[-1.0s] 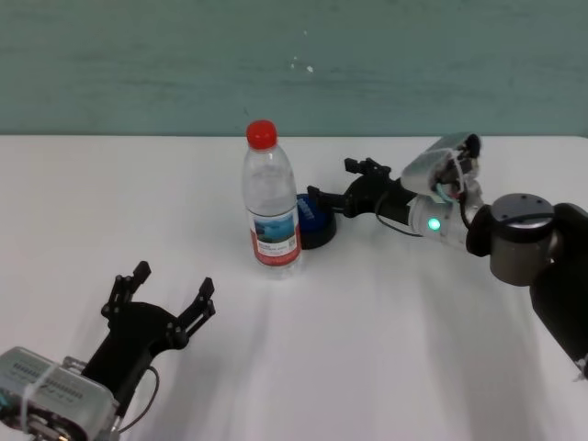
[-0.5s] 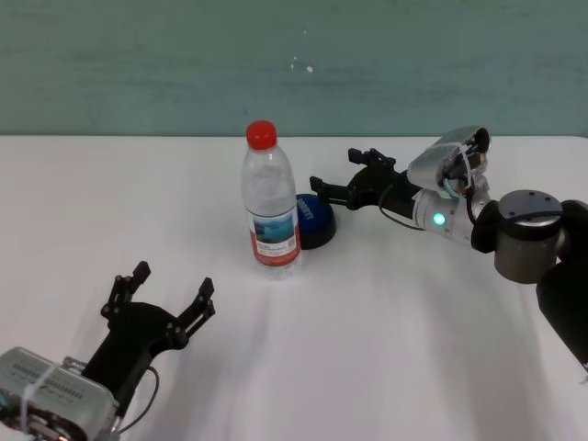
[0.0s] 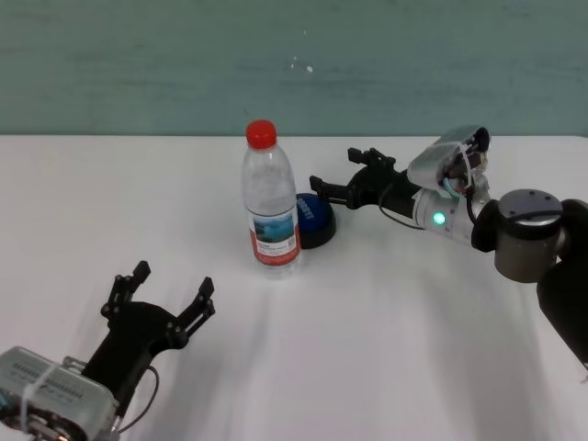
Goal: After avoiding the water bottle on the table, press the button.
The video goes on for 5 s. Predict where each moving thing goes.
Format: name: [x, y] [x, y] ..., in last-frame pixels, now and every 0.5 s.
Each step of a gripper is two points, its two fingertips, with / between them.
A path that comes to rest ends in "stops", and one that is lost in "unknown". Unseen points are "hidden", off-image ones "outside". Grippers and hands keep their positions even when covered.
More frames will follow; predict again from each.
robot's right gripper: [311, 172]/[348, 146] [326, 161]/[364, 134] [349, 160]/[389, 130] [383, 165]/[427, 134] [412, 173]/[461, 144] [416, 191]/[465, 163] [411, 205]/[460, 178] [404, 212]/[452, 183] [381, 223]/[428, 190] [342, 250]/[385, 211] [350, 255]/[395, 221]

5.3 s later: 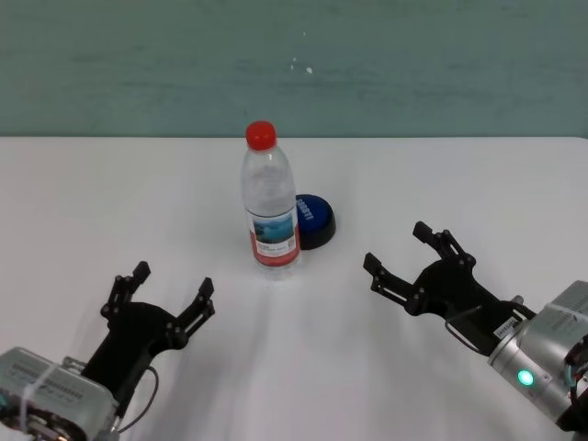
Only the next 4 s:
robot's right gripper: [365, 253]/[412, 223] [380, 253]/[431, 229] [375, 261]/[426, 239] [369, 267]/[420, 247] [378, 259]/[429, 241] [382, 254]/[434, 237] stops

